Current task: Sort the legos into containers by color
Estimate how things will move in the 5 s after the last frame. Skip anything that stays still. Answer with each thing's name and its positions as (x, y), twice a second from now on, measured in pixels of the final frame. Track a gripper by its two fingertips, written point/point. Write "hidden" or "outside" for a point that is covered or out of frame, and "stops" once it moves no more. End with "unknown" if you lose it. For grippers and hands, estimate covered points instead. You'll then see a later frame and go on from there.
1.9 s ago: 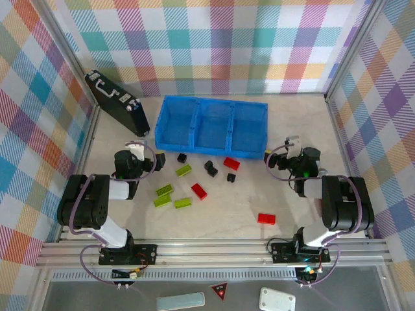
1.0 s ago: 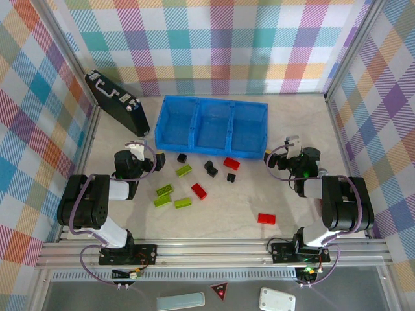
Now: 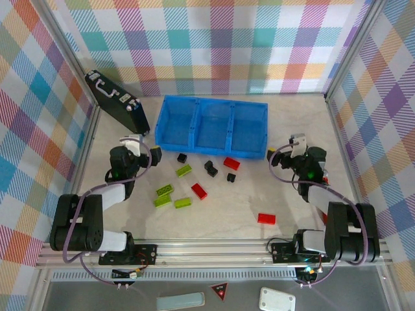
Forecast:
robot's right gripper: (271, 148)/(291, 144) (269, 151)/(288, 150) (255, 164)/(270, 166) (241, 169)/(255, 172) (225, 171)/(237, 173) (222, 165)/(239, 167) (221, 159)/(240, 165) (224, 161)/(239, 167) (225, 162)/(239, 166) (229, 159)/(243, 162) (244, 149)/(258, 151)

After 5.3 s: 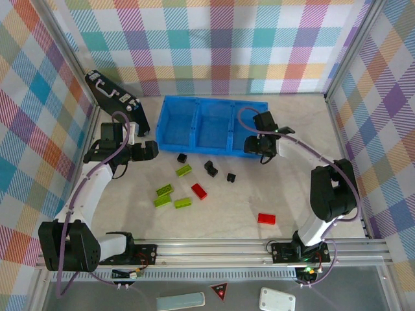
robot's left gripper: (132, 150)/(154, 148) (131, 150)/(153, 148) (131, 150)/(153, 148) (131, 150)/(153, 148) (132, 151)/(154, 149) (133, 159)/(155, 155) (147, 173)/(168, 166) (149, 197)/(170, 188) (153, 195)/(173, 186) (157, 193)/(173, 186) (158, 193)/(172, 187)
robot's right gripper: (250, 148)/(264, 150) (248, 142)/(261, 144) (243, 136)/(256, 137) (243, 142)/(256, 143) (244, 134)/(259, 135) (248, 134)/(264, 136) (250, 153)/(267, 155) (250, 158)/(266, 160) stops

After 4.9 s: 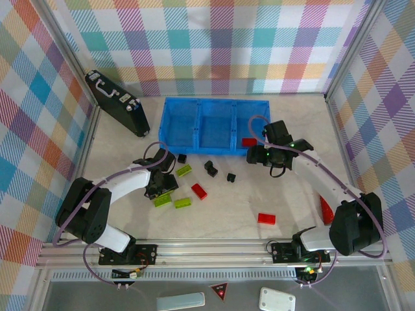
lime green lego brick: (165, 190) (164, 189) hidden hidden hidden (181, 132) (181, 133) (183, 131) stops
robot's left gripper: (158, 193)/(172, 188) (158, 191)/(171, 186) (161, 162)/(175, 160) (162, 141)/(176, 142) (172, 129)/(184, 130) (176, 131)/(188, 132) (177, 132)/(189, 133) (176, 126)/(190, 127) (175, 126)/(190, 127) (174, 121)/(189, 121) (166, 121)/(182, 122)
robot's right gripper: (251, 158)/(267, 160) (252, 158)/(268, 160) (254, 159)/(270, 161) (257, 162)/(273, 164) (259, 163)/(276, 165) (259, 163)/(276, 165) (260, 164)/(277, 166) (261, 164)/(277, 167) (262, 164)/(279, 167) (263, 166)/(280, 168) (262, 168)/(278, 170)

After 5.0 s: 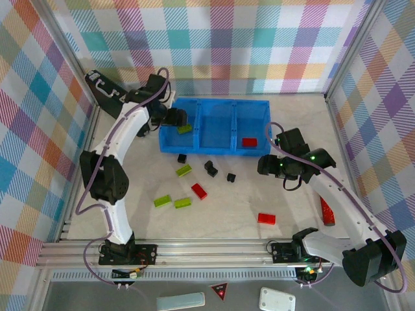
red lego brick: (267, 219) (267, 219) (267, 219) (267, 219) (266, 218) (265, 214) (265, 211) (261, 183) (252, 148) (250, 137) (249, 126)
robot's left gripper: (166, 122)/(182, 122) (150, 146)/(168, 146) (152, 145)/(169, 146) (153, 146)/(170, 147) (154, 147)/(170, 147) stops
robot's right gripper: (262, 168)/(278, 171) (260, 188)/(277, 191) (260, 212)/(277, 215) (257, 216)/(275, 220) (257, 218)/(275, 222) (257, 218)/(273, 222) (256, 209)/(272, 213) (253, 183)/(270, 185) (245, 149)/(262, 150) (243, 130)/(258, 131) (242, 128)/(256, 129)

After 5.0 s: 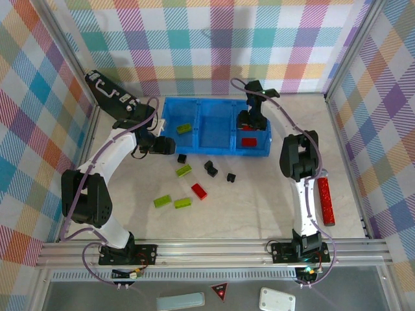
robot's left gripper: (155, 150)/(171, 150) (155, 150)/(171, 150) (167, 151)/(183, 153) (187, 158)/(202, 158) (196, 165)/(211, 160) (200, 167)/(213, 160) (203, 167)/(213, 162) (205, 165)/(212, 162) (204, 159)/(211, 157) (214, 139)/(221, 138) (208, 134)/(214, 134)
robot's right gripper: (242, 128)/(256, 129) (241, 134)/(255, 135) (241, 128)/(257, 129) (247, 124)/(264, 126) (253, 129)/(270, 132) (258, 132)/(276, 134) (261, 132)/(278, 135) (262, 130)/(280, 133) (264, 145)/(282, 148) (269, 151)/(287, 154) (271, 151)/(290, 154)

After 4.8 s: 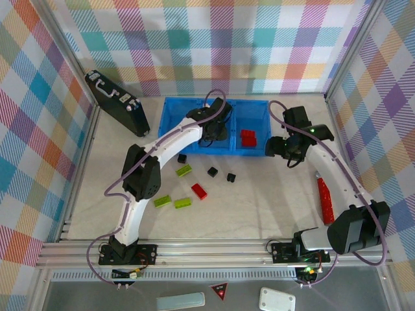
robot's left gripper: (212, 135)/(219, 134) (209, 132)/(215, 132) (209, 137)/(217, 137) (208, 133)/(219, 132) (198, 119)/(209, 118) (159, 133)/(170, 130) (144, 148)/(156, 145) (137, 150)/(150, 149) (135, 154)/(148, 153) stops
robot's right gripper: (271, 151)/(290, 154) (270, 151)/(289, 154) (270, 152)/(288, 155) (269, 152)/(287, 155) (260, 155)/(277, 158) (242, 165)/(259, 165) (222, 178)/(238, 176) (199, 182)/(214, 178) (193, 185)/(207, 179) (192, 190)/(205, 184) (193, 192)/(203, 188)

